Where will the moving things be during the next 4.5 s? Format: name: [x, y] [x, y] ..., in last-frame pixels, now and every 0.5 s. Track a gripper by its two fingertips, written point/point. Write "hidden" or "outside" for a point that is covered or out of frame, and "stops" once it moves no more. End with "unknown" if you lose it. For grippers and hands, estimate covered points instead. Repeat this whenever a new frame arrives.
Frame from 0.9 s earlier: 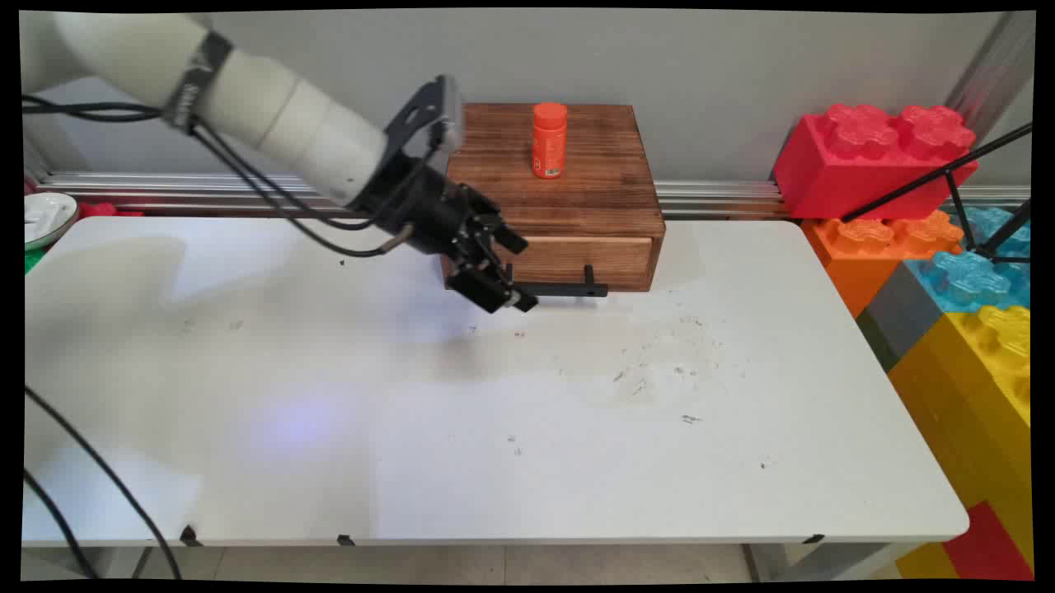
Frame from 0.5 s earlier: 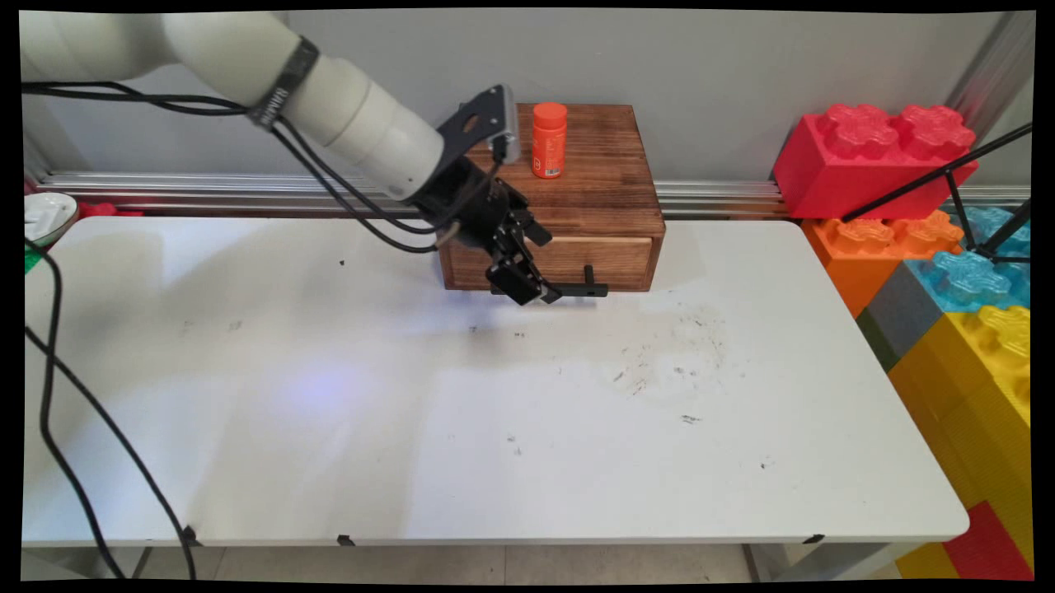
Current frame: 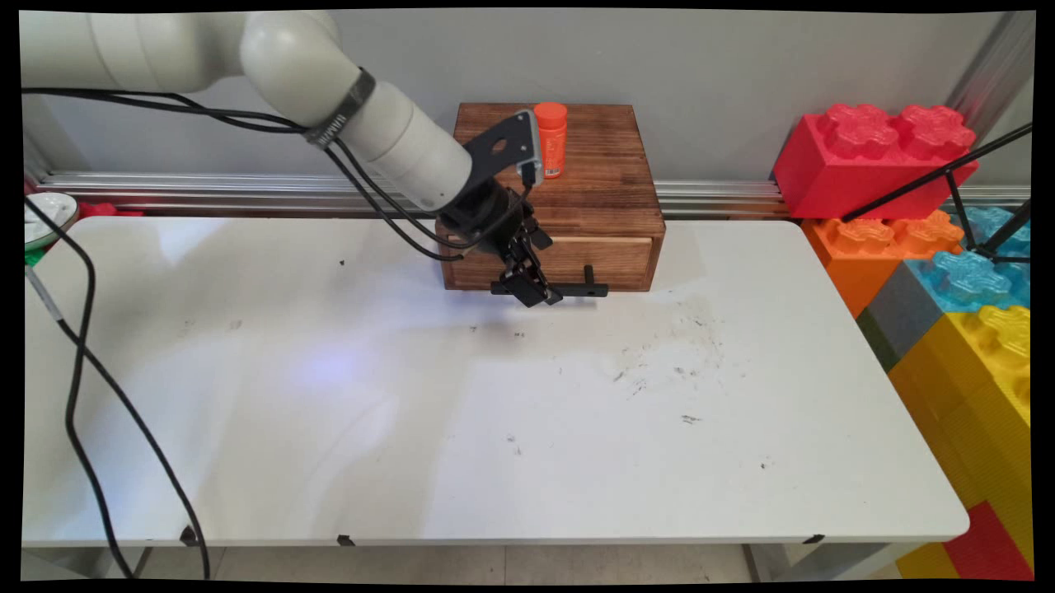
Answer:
wooden drawer with black handle: [551, 212] [551, 212] [551, 212] [551, 212] [551, 216] [551, 230] [552, 245] [554, 265] [555, 285] [556, 303]
small blue printed box: hidden hidden hidden hidden hidden [556, 231] [557, 245] [559, 267] [560, 285] [560, 304]
black robot gripper: [557, 300]/[549, 244] [549, 307]/[541, 255] [546, 320]/[539, 269] [548, 332]/[540, 283] [551, 343]/[543, 292] [554, 364]/[545, 307] [551, 387]/[544, 328] [554, 416]/[546, 352] [558, 444]/[549, 377] [562, 471]/[554, 402]

